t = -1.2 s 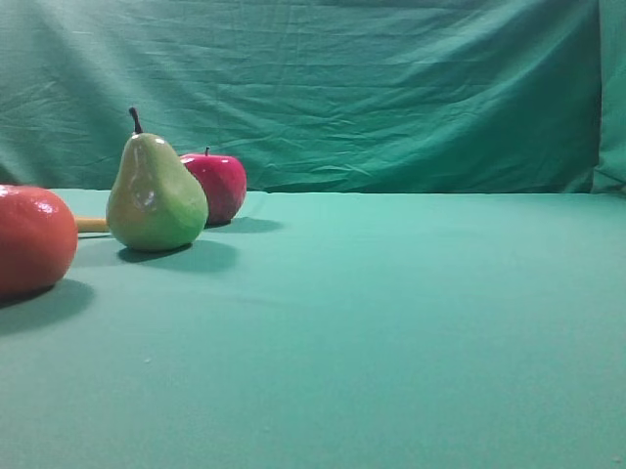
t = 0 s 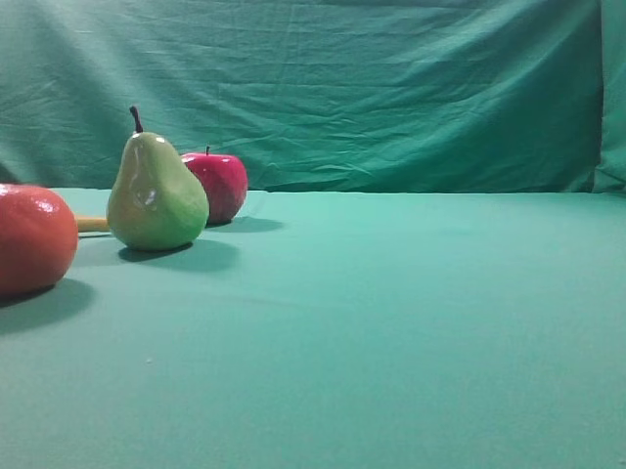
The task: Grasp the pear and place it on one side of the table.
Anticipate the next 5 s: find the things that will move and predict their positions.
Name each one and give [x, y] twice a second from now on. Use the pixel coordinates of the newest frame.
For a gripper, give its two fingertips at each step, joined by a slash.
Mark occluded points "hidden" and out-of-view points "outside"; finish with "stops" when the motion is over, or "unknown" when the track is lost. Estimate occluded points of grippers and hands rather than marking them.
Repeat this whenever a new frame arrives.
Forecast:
green pear: [156, 194] [156, 194] [156, 194] [156, 194] [177, 173] [244, 126] [514, 64] [622, 218] [622, 225] stops
black robot gripper: outside outside [291, 47]/[318, 49] [188, 100]/[257, 89] [128, 146]/[220, 123] [204, 130]/[278, 108] [480, 48]/[540, 33] [614, 187]/[624, 180] [591, 143]/[624, 132] outside outside

